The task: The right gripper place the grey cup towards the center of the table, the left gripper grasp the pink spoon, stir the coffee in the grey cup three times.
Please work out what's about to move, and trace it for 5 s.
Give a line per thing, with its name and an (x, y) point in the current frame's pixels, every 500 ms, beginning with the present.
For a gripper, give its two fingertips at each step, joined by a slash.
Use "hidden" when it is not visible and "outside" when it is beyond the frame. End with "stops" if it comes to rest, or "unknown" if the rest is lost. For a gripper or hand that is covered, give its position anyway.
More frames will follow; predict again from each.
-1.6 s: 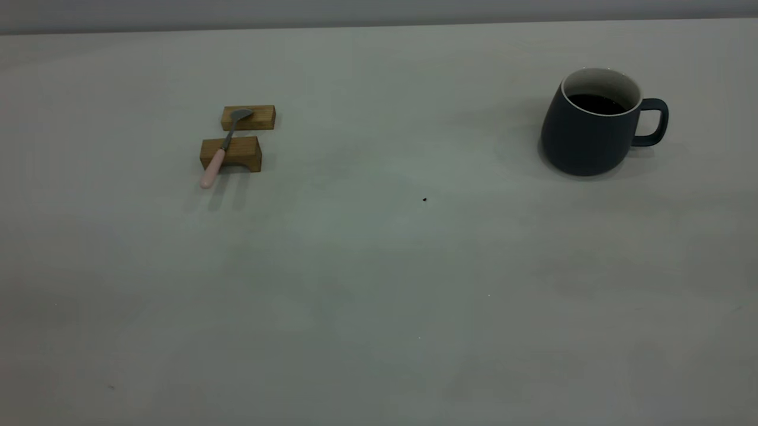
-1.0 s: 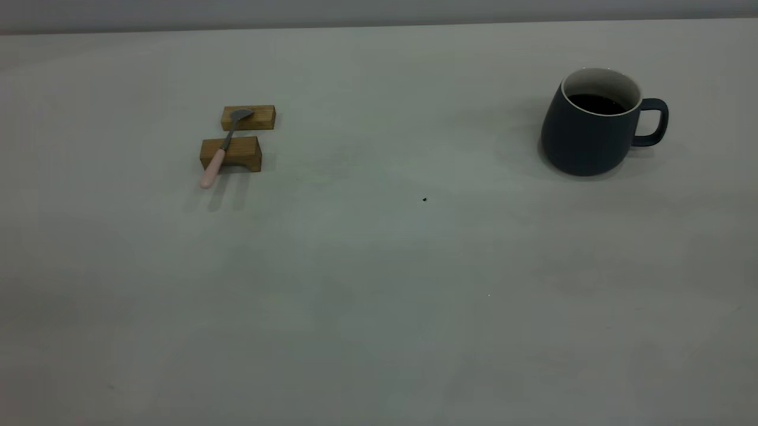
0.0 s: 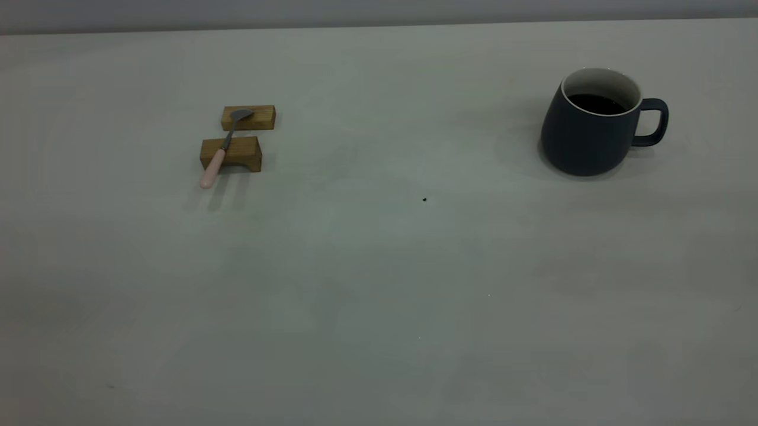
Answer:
dark grey cup of coffee: (598, 122) (598, 122) (598, 122) (598, 122) (598, 122) (541, 124) (457, 129) (389, 136) stops
robot's right gripper: outside outside (721, 24)/outside (662, 98)/(671, 62) (667, 121)/(671, 83) (615, 137)/(617, 98) (500, 148)/(498, 106) (423, 139)/(429, 100) outside outside outside

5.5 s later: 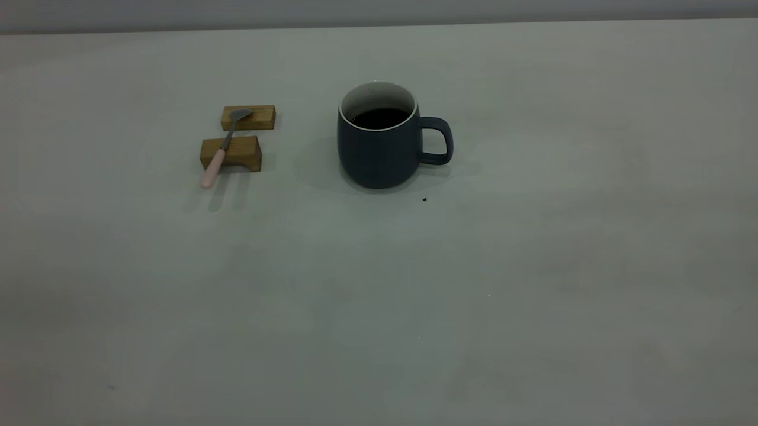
pink-handled spoon: (225, 148) (225, 148) (225, 148) (225, 148) (225, 148) (225, 148) (225, 148) (230, 138) (258, 104) (304, 60) (350, 15)
robot's left gripper: outside outside outside outside outside (124, 135)/(179, 132) (183, 181)/(232, 180) (217, 171)/(228, 170) (278, 81)/(290, 75) outside outside

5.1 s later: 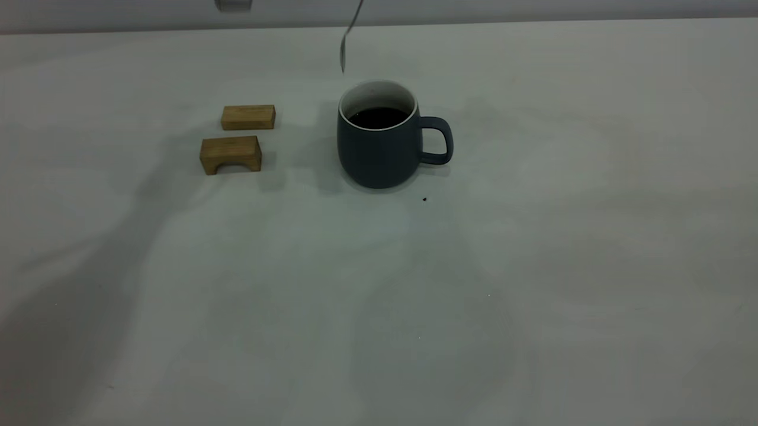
pink-handled spoon: (358, 8) (415, 61) (395, 79) (383, 77) (400, 96) (395, 94) (383, 89) (379, 99) (391, 97) (404, 107) (395, 120)
robot's left gripper: outside (445, 37)/(443, 31) (423, 58)/(422, 53) (409, 54)/(406, 48) (450, 80)/(448, 73) (407, 79)/(406, 73) (445, 56)/(443, 49) (404, 77)/(404, 71) (426, 65)/(424, 59) (427, 100)/(428, 93) (421, 111)/(426, 89)

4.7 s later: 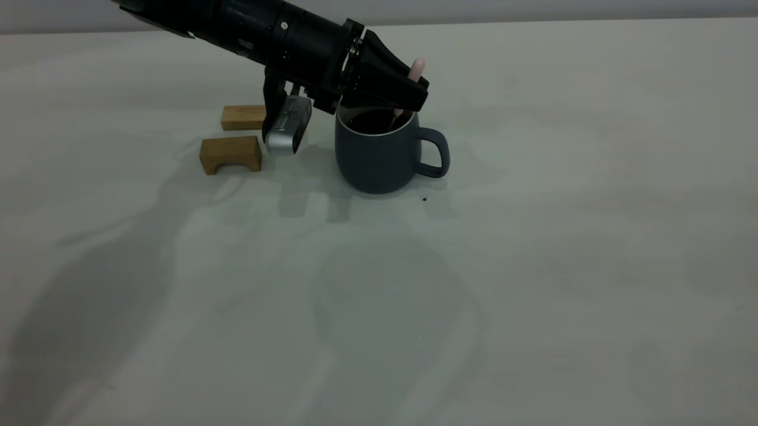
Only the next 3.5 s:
robot's left gripper: (423, 101)/(424, 94) (404, 115)/(418, 81) (268, 86)/(308, 56) outside outside outside outside outside

